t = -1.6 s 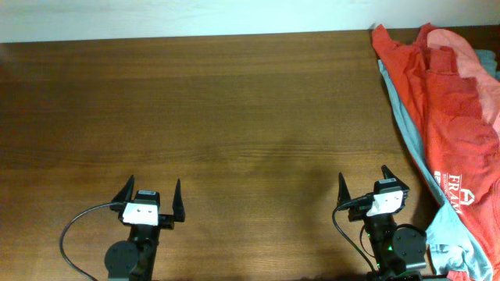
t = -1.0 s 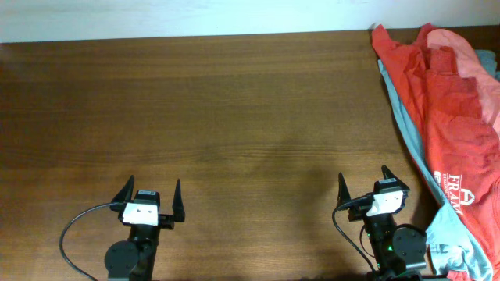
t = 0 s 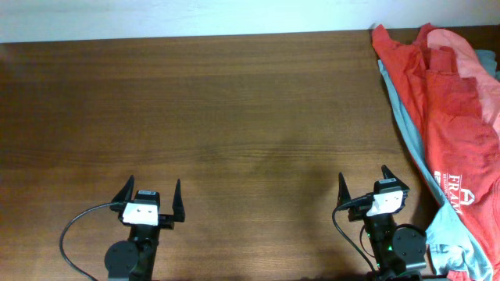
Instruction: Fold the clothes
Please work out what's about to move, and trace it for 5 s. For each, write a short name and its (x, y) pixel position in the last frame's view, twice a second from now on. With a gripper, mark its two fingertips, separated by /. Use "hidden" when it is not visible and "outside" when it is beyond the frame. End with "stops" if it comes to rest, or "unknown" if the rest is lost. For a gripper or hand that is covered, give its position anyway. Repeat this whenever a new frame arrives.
red printed T-shirt: (455, 137) (455, 137) (455, 137) (455, 137) (455, 137) (455, 137) (453, 132) (449, 125) (410, 117) (342, 124) (327, 129)
robot's left gripper: (134, 177)/(177, 181) (134, 177)/(177, 181) (140, 177)/(182, 182) (134, 161)/(178, 164) (131, 146)/(176, 147) (133, 145)/(177, 146) (135, 145)/(179, 145) (135, 145)/(179, 145) (136, 144)/(179, 145) (135, 141)/(178, 142) (177, 120)/(212, 124)
robot's right gripper: (341, 174)/(382, 167) (340, 175)/(380, 167) (341, 176)/(381, 170) (344, 161)/(385, 157) (425, 106)/(470, 117) (496, 131)/outside (485, 141)/outside (497, 136)/(497, 136) (331, 110)/(331, 110) (230, 149)/(257, 130) (336, 131)/(378, 126)

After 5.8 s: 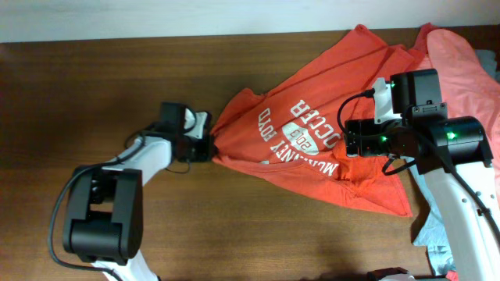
red printed T-shirt: (327, 129) (263, 120) (225, 114) (225, 114) (215, 118) (209, 121) (209, 121) (206, 122) (198, 128) stops
robot's left gripper: (217, 151)/(217, 151) (103, 93)/(130, 75) (174, 161)/(199, 155) (187, 191)/(190, 190) (121, 190)/(121, 190) (109, 207)/(133, 184) (103, 211)/(128, 189) (119, 202)/(119, 202) (97, 197)/(97, 197) stops
robot's right gripper: (345, 137)/(384, 134) (345, 138)/(384, 135) (345, 139)/(384, 136) (345, 142)/(385, 139) (342, 144)/(381, 141) (335, 147)/(372, 145) (335, 148)/(371, 145) (334, 141)/(370, 139) (312, 125)/(332, 124) (302, 131)/(320, 131) (305, 130)/(318, 130)

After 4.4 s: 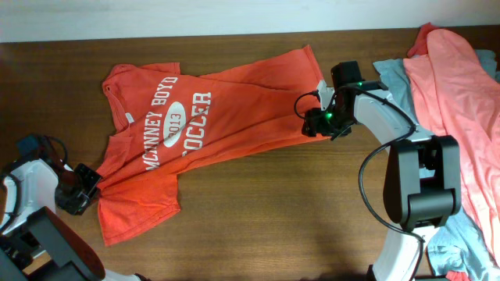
red printed T-shirt: (198, 128) (198, 128) (198, 128) (212, 133) (219, 146) (226, 155) (229, 149) (233, 141) stops
robot's left gripper: (98, 197)/(98, 197) (98, 197)/(98, 197) (98, 197)/(98, 197) (103, 197)/(103, 197) (108, 210)/(108, 210) (100, 207)/(100, 207) (89, 177)/(89, 177) (110, 146)/(110, 146) (112, 163)/(127, 146) (109, 177)/(129, 157) (105, 183)/(126, 163)
robot's right gripper: (303, 131)/(321, 131) (304, 130)/(317, 130) (313, 133)/(313, 133) (351, 147)/(352, 147) (362, 184)/(363, 184) (374, 197)/(374, 197) (370, 168)/(370, 168) (349, 137)/(349, 138) (340, 127)/(356, 129) (340, 155)/(356, 157) (340, 171)/(356, 172)

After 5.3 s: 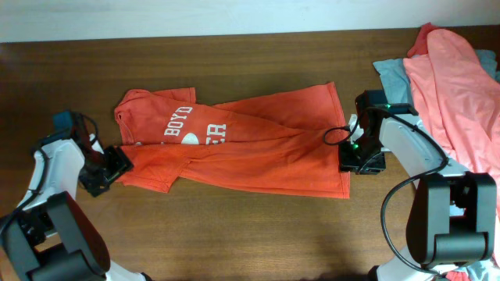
robot's left gripper: (109, 187)/(130, 170) (124, 192)/(146, 181) (130, 186)/(148, 176) (138, 183)/(151, 175) (148, 184)/(160, 176) (153, 187)/(159, 182) (151, 183)/(159, 177) (164, 179)/(164, 179) (153, 94)/(153, 93) (156, 129)/(169, 123) (140, 159)/(153, 154)

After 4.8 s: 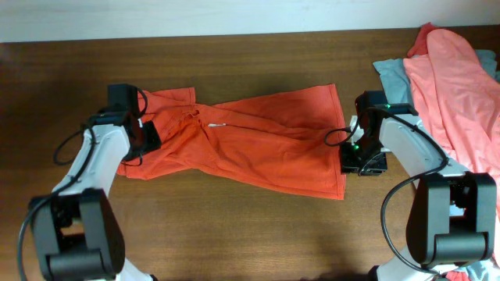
red printed T-shirt: (235, 137) (232, 139) (227, 143) (228, 142) (231, 139) (231, 139) (232, 146) (236, 156) (239, 161) stops
robot's left gripper: (137, 150)/(151, 144) (138, 170)/(148, 167) (134, 174)/(144, 170) (134, 174)/(144, 170) (134, 174)/(144, 170) (134, 174)/(144, 170) (132, 182)/(142, 178) (131, 198)/(140, 195) (140, 189)/(146, 189) (138, 171)/(158, 169) (126, 150)/(156, 142)
robot's right gripper: (342, 172)/(358, 174) (342, 168)/(356, 169) (326, 150)/(341, 150) (325, 145)/(325, 145) (338, 127)/(353, 128) (337, 146)/(345, 146) (337, 167)/(344, 168) (353, 186)/(358, 188) (355, 187)/(359, 189) (357, 132)/(366, 134) (324, 133)/(332, 133)

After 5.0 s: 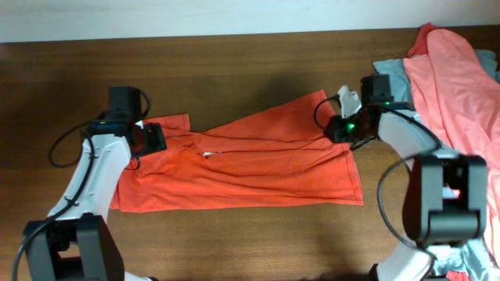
red printed T-shirt: (240, 162) (246, 165) (252, 168) (256, 170) stops
robot's left gripper: (126, 150)/(156, 142) (125, 152)/(154, 142) (127, 136)/(158, 128) (138, 109)/(164, 103) (145, 117)/(168, 113) (154, 106)/(155, 106) (142, 109)/(161, 106) (154, 111)/(168, 110) (161, 112)/(161, 112) (151, 103)/(177, 101) (191, 98)/(218, 109)
robot's right gripper: (324, 133)/(332, 133) (342, 151)/(347, 151) (353, 166)/(364, 169) (361, 149)/(380, 153) (361, 150)/(380, 153) (361, 148)/(379, 152) (361, 147)/(379, 151) (361, 148)/(379, 151) (362, 130)/(380, 134) (359, 132)/(376, 135) (359, 136)/(376, 139)

